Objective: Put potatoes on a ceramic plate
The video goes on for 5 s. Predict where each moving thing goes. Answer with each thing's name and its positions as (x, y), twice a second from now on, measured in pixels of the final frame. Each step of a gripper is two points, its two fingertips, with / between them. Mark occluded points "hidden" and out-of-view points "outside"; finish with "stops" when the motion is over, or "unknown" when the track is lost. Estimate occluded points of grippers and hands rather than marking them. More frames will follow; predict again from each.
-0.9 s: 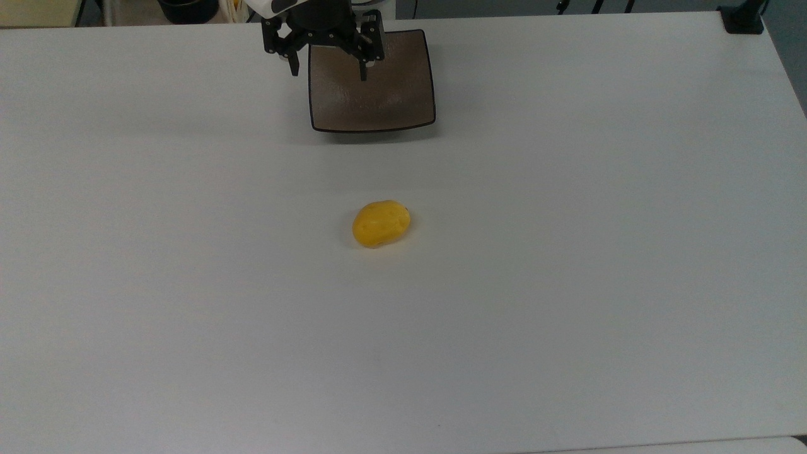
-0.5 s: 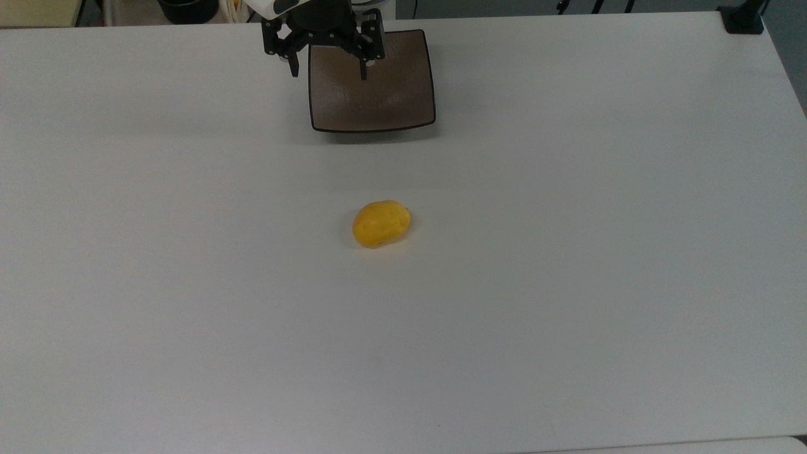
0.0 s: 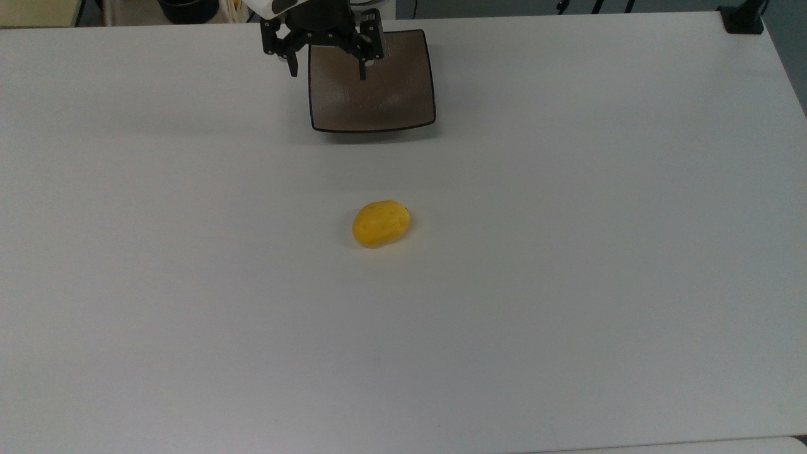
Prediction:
yellow potato: (381, 223) (381, 223) (381, 223) (381, 223) (381, 223) (381, 223) (376, 214) (378, 218) (375, 220) (367, 189) (357, 120)
gripper: (298, 72)/(360, 74) (299, 70)/(361, 76) (303, 86)/(358, 107) (315, 124)/(358, 154) (332, 163)/(363, 200) (352, 182)/(382, 221) (356, 194)/(385, 234) (359, 209)/(380, 237) (357, 213)/(378, 241) (342, 190)/(367, 218) (341, 115)/(375, 135)

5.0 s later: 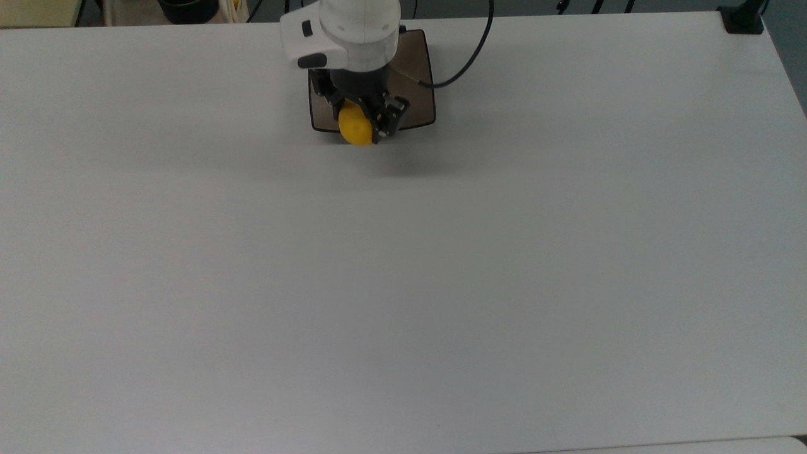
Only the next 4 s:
yellow potato: (357, 121) (355, 67) (364, 63) (364, 79) (359, 80) (367, 88) stops
gripper: (341, 116)/(375, 136) (337, 62)/(374, 76) (342, 58)/(387, 72) (341, 57)/(388, 72) (337, 58)/(392, 68) (302, 37)/(365, 45) (293, 38)/(359, 44) (294, 54)/(359, 59) (292, 55)/(358, 61)

